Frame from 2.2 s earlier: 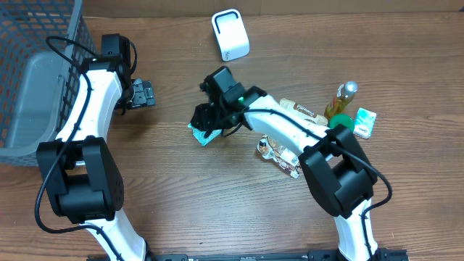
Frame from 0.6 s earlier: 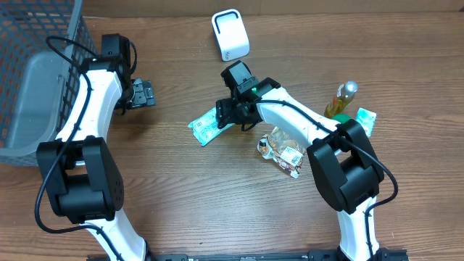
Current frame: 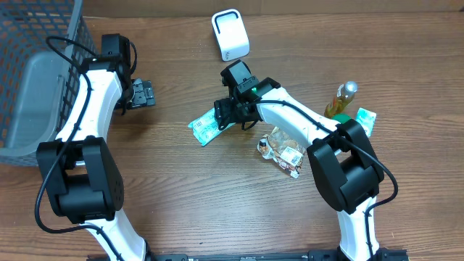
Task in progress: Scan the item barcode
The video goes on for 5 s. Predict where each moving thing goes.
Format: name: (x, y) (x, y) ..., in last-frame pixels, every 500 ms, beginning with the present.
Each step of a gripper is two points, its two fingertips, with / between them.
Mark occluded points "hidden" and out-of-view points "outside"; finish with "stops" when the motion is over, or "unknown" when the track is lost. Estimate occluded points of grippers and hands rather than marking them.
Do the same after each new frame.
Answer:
teal wipes packet: (212, 125) (212, 124) (211, 124) (210, 124) (210, 124) (210, 124) (210, 124) (210, 123) (217, 122) (222, 122) (221, 123)
robot's right gripper: (220, 118)/(242, 115) (213, 124)/(235, 120) (217, 129)/(238, 126) (216, 121)/(240, 118) (225, 119)/(240, 119) (222, 121)/(235, 121) (222, 121)/(235, 121) (223, 125)/(230, 125) (234, 120)/(235, 120) (239, 121)/(239, 121) (238, 120)/(238, 120)

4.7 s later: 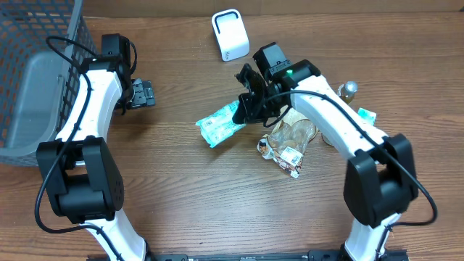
teal wipes packet: (222, 123) (221, 124) (220, 124) (231, 113) (236, 36) (234, 27) (232, 19) (231, 19) (231, 26) (231, 32) (230, 33)
robot's right gripper: (238, 120)/(238, 120) (238, 120)/(238, 120) (237, 121)/(237, 121) (249, 108)/(249, 108) (255, 36)/(255, 36) (246, 18)/(246, 18) (242, 18)/(242, 18) (247, 18)/(247, 18) (240, 31)/(240, 31) (235, 39)/(235, 39) (234, 38)/(234, 38)

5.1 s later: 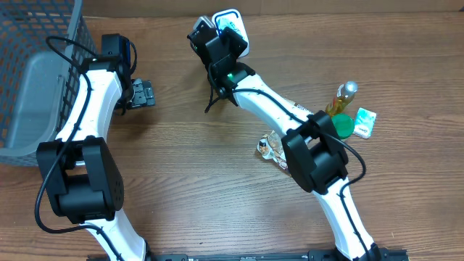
teal wipes packet: (230, 33) hidden (252, 114) (255, 120) stops
robot's right gripper: (234, 37)/(234, 37) (248, 70)/(248, 70) (259, 107)/(261, 106) (252, 105)/(274, 100) (241, 95)/(274, 96) stops

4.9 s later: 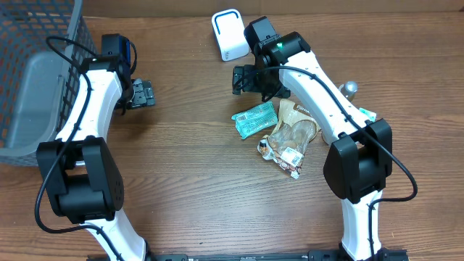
robot's right gripper: (239, 92)/(272, 94) (241, 87)/(274, 88) (243, 90)/(276, 90) (238, 92)/(272, 94) (254, 83)/(293, 85) (273, 86)/(316, 87) (283, 96)/(328, 97) (293, 125)/(331, 125) (307, 142)/(342, 142) (322, 158)/(358, 155) (323, 170)/(356, 164)

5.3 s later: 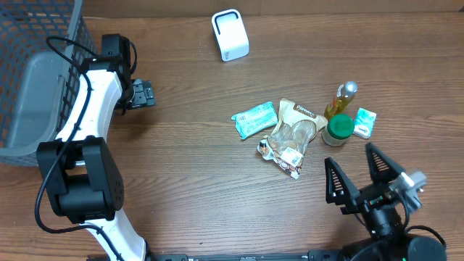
robot's right gripper: (326, 156)/(364, 142) (329, 146)/(372, 132) (320, 145)/(360, 134) (317, 150)/(354, 143) stops

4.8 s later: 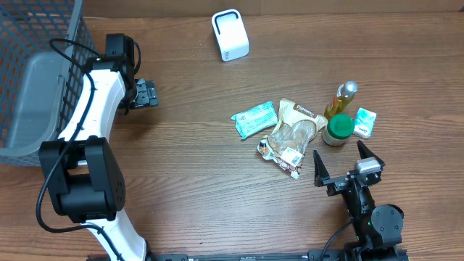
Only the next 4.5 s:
robot's left gripper: (115, 109)/(149, 102) (119, 125)/(152, 119) (119, 133)/(153, 127) (108, 117)/(144, 108) (112, 142)/(148, 134) (113, 144)/(149, 137) (111, 142)/(147, 134) (127, 144)/(160, 136) (138, 153)/(170, 145) (145, 149)/(177, 144)

